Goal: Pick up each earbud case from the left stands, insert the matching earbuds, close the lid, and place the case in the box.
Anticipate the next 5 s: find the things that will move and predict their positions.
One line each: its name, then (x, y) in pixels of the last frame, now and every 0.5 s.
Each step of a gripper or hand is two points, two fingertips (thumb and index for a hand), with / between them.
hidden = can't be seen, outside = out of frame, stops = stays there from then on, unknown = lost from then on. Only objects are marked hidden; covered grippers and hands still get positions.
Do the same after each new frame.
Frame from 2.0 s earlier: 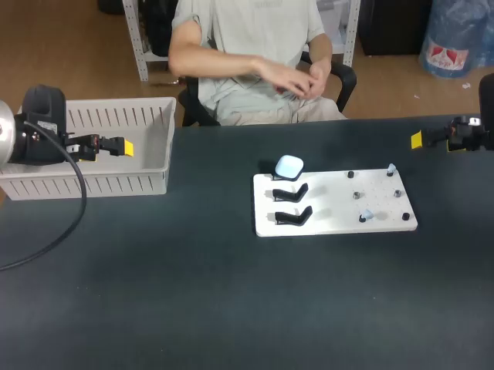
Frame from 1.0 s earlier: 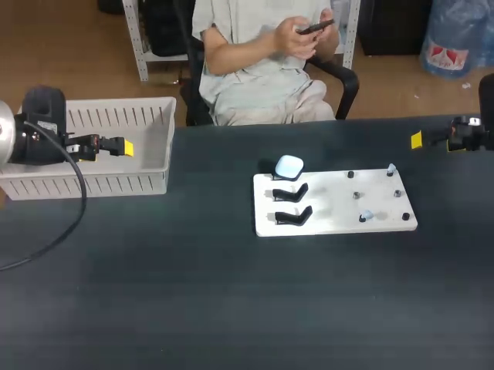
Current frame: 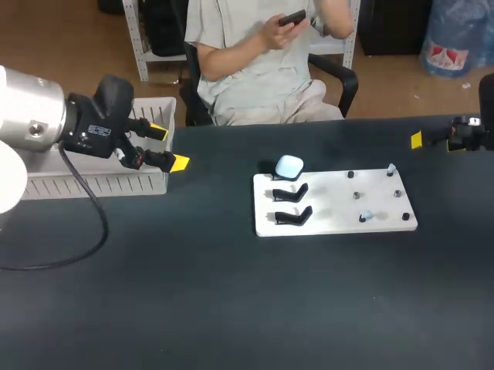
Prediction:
light blue earbud case: (289, 166) (289, 166) (289, 166) (289, 166) (289, 166) (289, 166) (289, 166) (289, 166) (289, 166) (284, 156) (270, 132)
hand on the left: (283, 15)/(295, 24) (287, 15)/(298, 26) (290, 16)/(301, 26) (291, 16)/(301, 26) (288, 22)/(304, 37) (294, 36)/(305, 45) (284, 19)/(290, 32) (282, 10)/(296, 20) (282, 9)/(298, 18) (278, 9)/(293, 19) (281, 9)/(293, 20)
hand on the right: outside outside outside outside outside (318, 21)/(316, 48) (304, 10)/(292, 37) (300, 3)/(282, 31) (300, 2)/(281, 31) (293, 3)/(276, 32) (295, 4)/(277, 32)
robot's left gripper: (166, 135)/(185, 162) (204, 140)/(210, 171) (240, 147)/(242, 177) (262, 153)/(263, 180) (273, 162)/(274, 174) (279, 161)/(280, 173) (284, 164)/(284, 177) (287, 164)/(287, 176) (289, 164)/(289, 175) (284, 158)/(284, 165) (273, 130)/(273, 138)

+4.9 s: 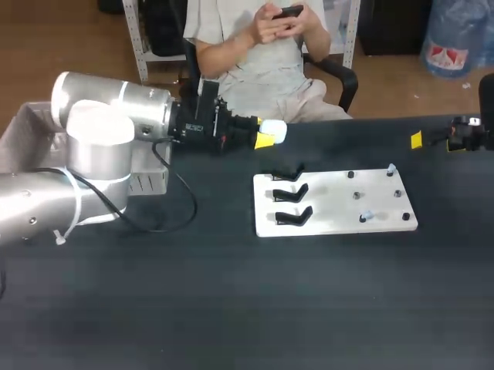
light blue earbud case: (272, 132) (262, 133) (258, 137) (260, 138) (272, 146) (283, 158) stops
hand on the left: (280, 10)/(293, 21) (285, 6)/(297, 15) (290, 0)/(305, 5) (293, 0)/(309, 3) (292, 0)/(308, 2) (291, 0)/(306, 2) stops
hand on the right: (294, 5)/(276, 32) (297, 2)/(281, 30) (305, 1)/(293, 15) (311, 0)/(297, 14) (312, 2)/(297, 17) stops
robot's left gripper: (274, 131)/(274, 139) (265, 131)/(264, 140) (260, 135)/(260, 144) (260, 135)/(260, 144) (276, 144)/(276, 153) (285, 156)/(285, 166) stops
robot's right gripper: (416, 144)/(449, 147) (416, 144)/(449, 147) (416, 144)/(449, 147) (416, 144)/(449, 147) (415, 144)/(447, 146) (386, 170)/(416, 166) (347, 174)/(378, 167) (326, 173)/(358, 164) (309, 169)/(341, 160) (292, 169)/(324, 161) (291, 168)/(321, 160)

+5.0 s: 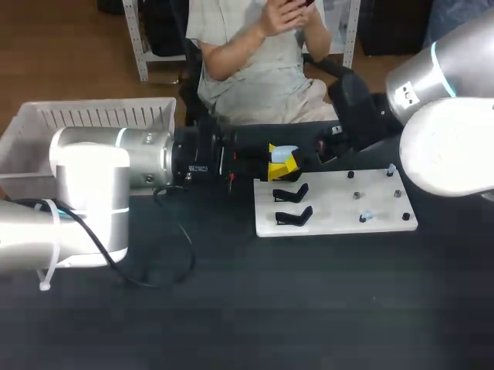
hand on the left: (288, 0)/(303, 2) (291, 0)/(306, 1) (293, 0)/(309, 2) (316, 0)/(332, 2) outside outside outside outside (316, 0)/(332, 2) (303, 0)/(320, 1) (303, 2)/(323, 1)
hand on the right: (310, 2)/(293, 17) (313, 2)/(297, 16) (314, 0)/(299, 13) (337, 0)/(322, 10) (335, 1)/(323, 9) (333, 1)/(324, 8) (332, 2)/(323, 9) (334, 2)/(321, 13) (333, 1)/(318, 14) (325, 1)/(312, 14) (329, 1)/(315, 13)
robot's right gripper: (291, 168)/(321, 160) (290, 159)/(321, 152) (314, 137)/(346, 127) (383, 157)/(419, 146) (391, 169)/(434, 158) (381, 172)/(418, 161) (386, 171)/(403, 166) (387, 172)/(399, 169) (389, 173)/(399, 170) (390, 171)/(398, 169) (388, 166)/(396, 164)

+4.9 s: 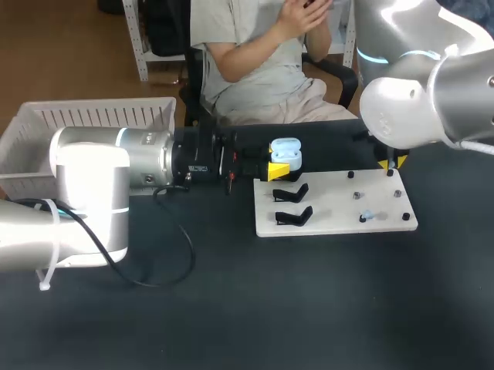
light blue earbud case: (286, 155) (286, 155) (286, 155) (286, 155) (286, 155) (286, 155) (286, 157) (287, 161) (287, 165) (287, 169) (287, 172)
light blue earbud: (391, 164) (363, 164) (336, 164) (315, 159) (305, 150) (295, 145) (295, 146) (295, 150) (294, 154) (293, 157) (291, 160)
hand on the left: (303, 2)/(323, 1) outside outside outside outside outside outside outside outside outside (252, 121)/(246, 126)
robot's left gripper: (289, 157)/(289, 166) (289, 157)/(289, 166) (289, 157)/(289, 166) (289, 157)/(289, 166) (289, 157)/(289, 166) (289, 157)/(289, 166) (289, 158)/(289, 167) (290, 163)/(290, 172) (287, 167)/(287, 176) (287, 170)/(287, 179) (289, 173)/(289, 182)
robot's right gripper: (390, 167)/(397, 165) (367, 160)/(376, 158) (324, 167)/(334, 166) (317, 165)/(327, 163) (305, 152)/(315, 153) (294, 148)/(303, 150) (294, 148)/(303, 149) (296, 153)/(304, 155) (292, 157)/(300, 161) (295, 162)/(303, 165) (293, 161)/(300, 165)

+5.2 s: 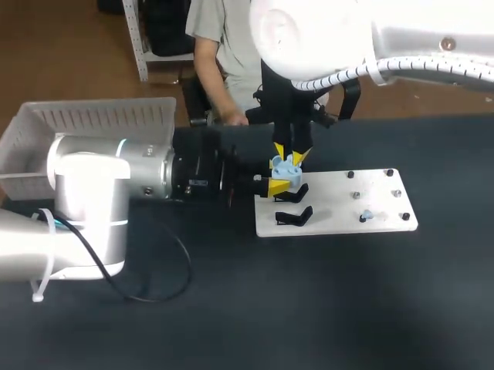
light blue earbud: (289, 160) (286, 162) (286, 164) (288, 164) (288, 165) (290, 167) (291, 168) stops
robot's right gripper: (291, 161)/(298, 165) (286, 163)/(293, 167) (287, 165)/(294, 169) (289, 165)/(296, 168) (289, 166)/(297, 169) (288, 169)/(296, 172) (282, 162)/(302, 172) (283, 174)/(303, 183) (289, 173)/(310, 184) (297, 163)/(321, 173) (334, 187)/(362, 190)

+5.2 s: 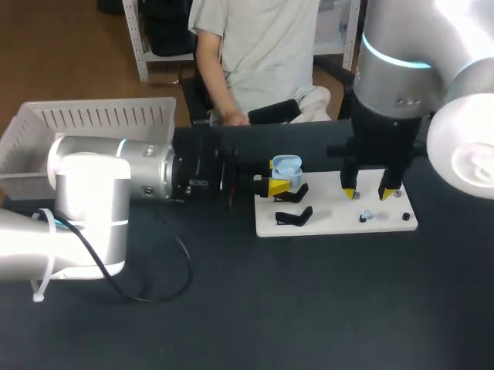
light blue earbud: (367, 215) (367, 215) (367, 215) (367, 215) (367, 215) (368, 215) (369, 213) (372, 202) (368, 180) (349, 162) (336, 158)
robot's right gripper: (353, 196)/(380, 196) (373, 208)/(397, 203) (373, 216)/(396, 212) (362, 215)/(383, 214) (362, 217)/(382, 217) (363, 218)/(379, 218) (366, 217)/(374, 217) (368, 207)/(376, 206) (370, 186)/(378, 185) (337, 165)/(347, 163) (332, 162)/(341, 160)

